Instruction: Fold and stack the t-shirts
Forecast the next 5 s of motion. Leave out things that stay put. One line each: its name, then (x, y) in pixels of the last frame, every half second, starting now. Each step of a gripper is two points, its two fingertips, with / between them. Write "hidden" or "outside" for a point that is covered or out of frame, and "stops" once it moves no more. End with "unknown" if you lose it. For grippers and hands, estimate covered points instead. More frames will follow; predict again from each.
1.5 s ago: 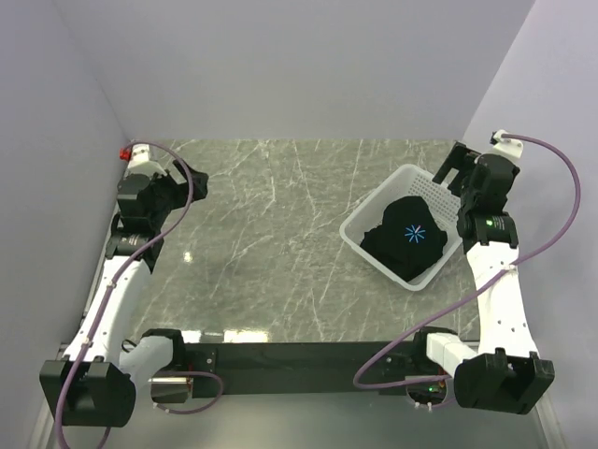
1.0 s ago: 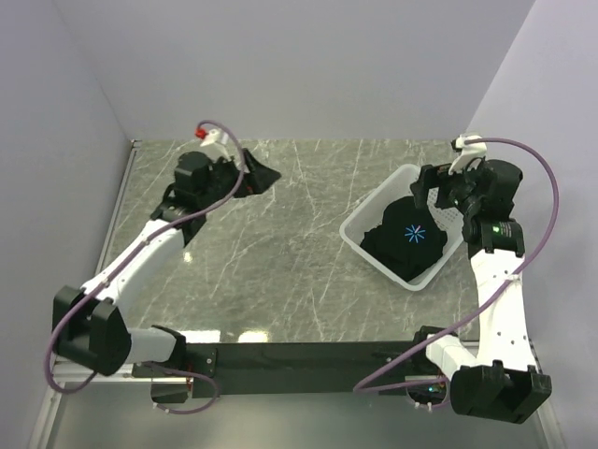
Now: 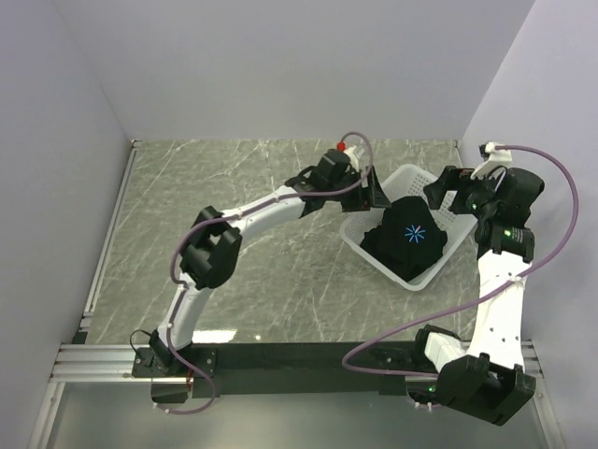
black t-shirt with blue star: (406, 239) (403, 234) (400, 230) (352, 193) (292, 146) (276, 164) (280, 214) (282, 228) stops
robot's left gripper: (370, 209)/(390, 205) (380, 233)/(395, 232) (391, 219)/(391, 219) (368, 94)/(368, 94) (305, 20)/(305, 20) (291, 35)/(291, 35) (262, 163)/(279, 162) (219, 202)/(252, 197) (223, 198)/(255, 191) (223, 205)/(253, 198) (222, 204)/(252, 197)
robot's right gripper: (426, 187)/(457, 187) (428, 186)/(459, 188) (432, 185)/(462, 188) (446, 166)/(478, 171) (441, 175)/(471, 181) (440, 177)/(469, 182) (433, 186)/(462, 189) (398, 209)/(423, 200) (410, 215)/(439, 212) (436, 244)/(463, 254) (429, 254)/(437, 258)

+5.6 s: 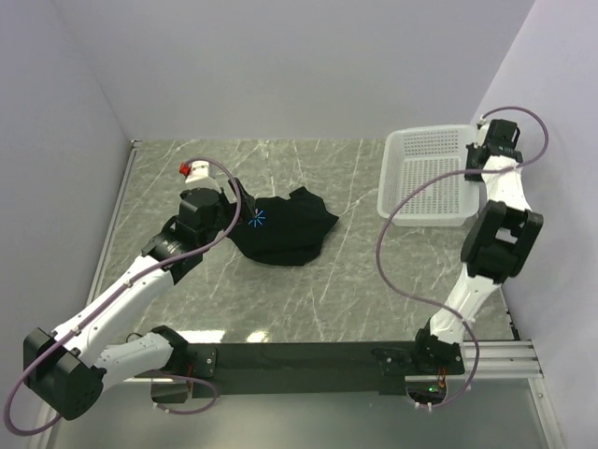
black t-shirt with blue star: (282, 228) (282, 228) (282, 228) (282, 228) (282, 228) (282, 228) (283, 236) (290, 262) (294, 266) stops
robot's left gripper: (222, 205)/(252, 198) (223, 203)/(253, 194) (224, 195)/(255, 188) (223, 200)/(249, 191) (207, 217)/(234, 207) (205, 227)/(230, 215) (203, 228)/(229, 216) (211, 231)/(236, 221) (224, 253)/(247, 242) (226, 258)/(246, 246) (238, 255)/(251, 249)
robot's right gripper: (471, 179)/(473, 179) (468, 165)/(489, 161) (421, 174)/(438, 160) (330, 216)/(332, 195) (281, 213)/(286, 194) (276, 210)/(283, 195) (282, 221)/(282, 221) (308, 290)/(306, 286) (317, 268)/(315, 253) (322, 227)/(328, 217) (309, 196)/(317, 189)

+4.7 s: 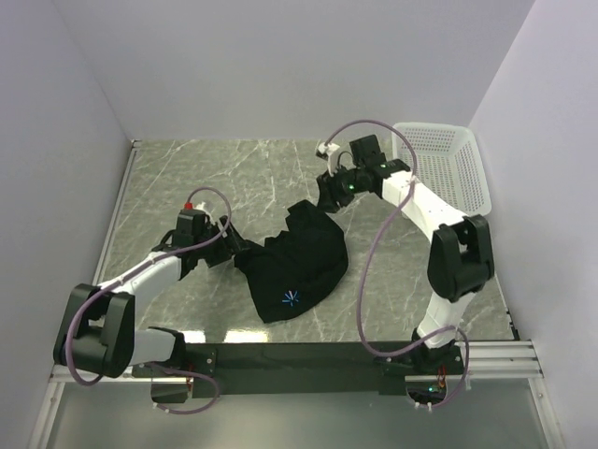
black t-shirt with blue star: (294, 266) (294, 266) (294, 266) (275, 238) (259, 227) (251, 232) (259, 239) (260, 225) (260, 214) (268, 197) (270, 194)
robot's left gripper: (231, 256)/(249, 246) (243, 255)/(250, 251) (242, 255)/(242, 255) (201, 241)/(201, 241) (169, 237)/(169, 237) (147, 249)/(147, 249) (168, 255)/(168, 255) (149, 215)/(149, 215) (144, 202)/(144, 202) (139, 190)/(139, 190) (149, 194)/(149, 194)
robot's right gripper: (317, 210)/(325, 203) (307, 201)/(316, 195) (307, 206)/(307, 206) (341, 173)/(341, 173) (357, 178)/(357, 178) (366, 193)/(366, 193) (372, 253)/(372, 253) (379, 192)/(379, 192) (375, 160)/(375, 160) (379, 125)/(379, 125) (372, 108)/(372, 108)

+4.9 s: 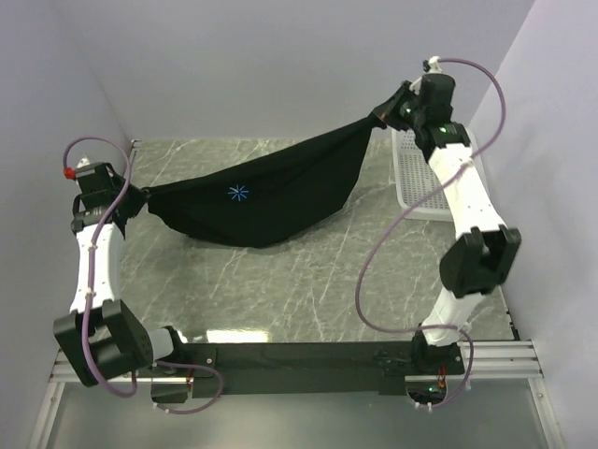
black t-shirt with blue star: (270, 194) (267, 196) (272, 215) (270, 219) (269, 223) (269, 223) (269, 223) (267, 219) (265, 193) (274, 232) (270, 246)
robot's left gripper: (147, 193)/(147, 193) (153, 199)/(153, 199) (171, 232)/(171, 232) (167, 248)/(176, 228) (187, 242)/(200, 229) (189, 246)/(201, 238) (195, 243)/(195, 243) (175, 215)/(175, 215) (113, 175)/(113, 175) (161, 175)/(161, 175) (185, 201)/(185, 201)
robot's right gripper: (376, 110)/(376, 110) (347, 110)/(347, 110) (379, 191)/(379, 191) (382, 218)/(382, 218) (380, 217)/(380, 217) (378, 219)/(378, 219) (378, 216)/(378, 216) (396, 193)/(396, 193) (429, 117)/(429, 117) (390, 122)/(390, 122) (363, 167)/(363, 167)

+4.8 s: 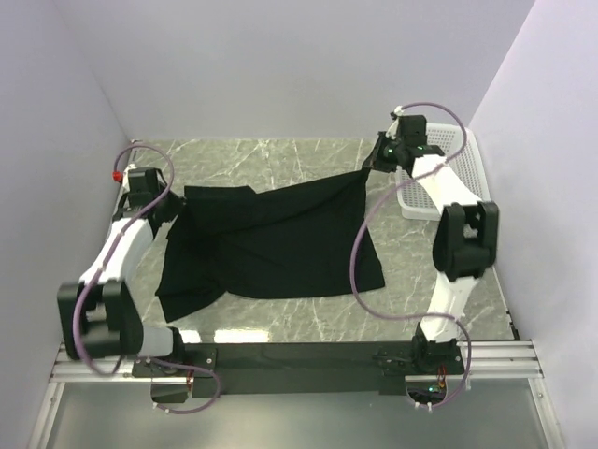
robot's left gripper: (183, 202)/(183, 202) (191, 205)/(194, 202) (183, 227)/(197, 212) (191, 193)/(206, 182) (212, 190)/(212, 190) (199, 169)/(209, 163) (210, 219)/(214, 217) (194, 226)/(211, 217) (190, 207)/(205, 196) (186, 213)/(203, 205) (201, 205)/(201, 205)
robot's right gripper: (364, 164)/(364, 164) (361, 176)/(361, 176) (374, 225)/(374, 225) (373, 218)/(373, 218) (372, 217)/(372, 217) (371, 207)/(371, 207) stops

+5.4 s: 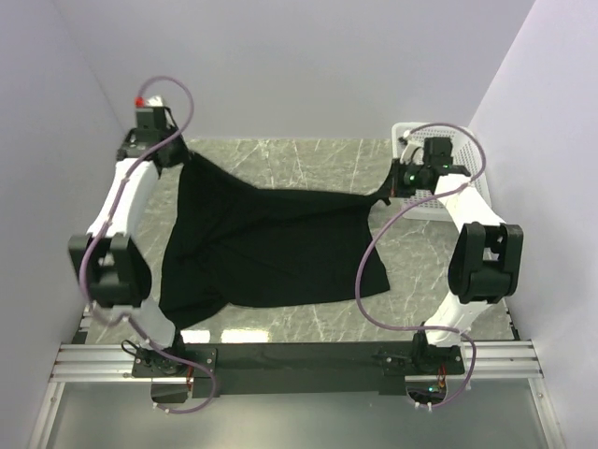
black t-shirt with blue star: (267, 244) (269, 222) stops
robot's left gripper: (189, 156)/(189, 156) (164, 105)/(164, 105) (166, 124)/(166, 124) (174, 130)/(174, 130) (180, 109)/(193, 107) (154, 151)/(179, 140) (182, 261)/(196, 237) (180, 282)/(191, 259) (179, 292)/(185, 276) (182, 279)/(182, 279) (179, 272)/(179, 272)
robot's right gripper: (377, 194)/(377, 194) (381, 145)/(381, 145) (377, 145)/(377, 145) (363, 150)/(363, 150) (361, 134)/(368, 137) (349, 162)/(365, 152) (380, 270)/(382, 250) (386, 266)/(388, 247) (388, 267)/(389, 248) (386, 260)/(386, 248) (384, 236)/(384, 236)

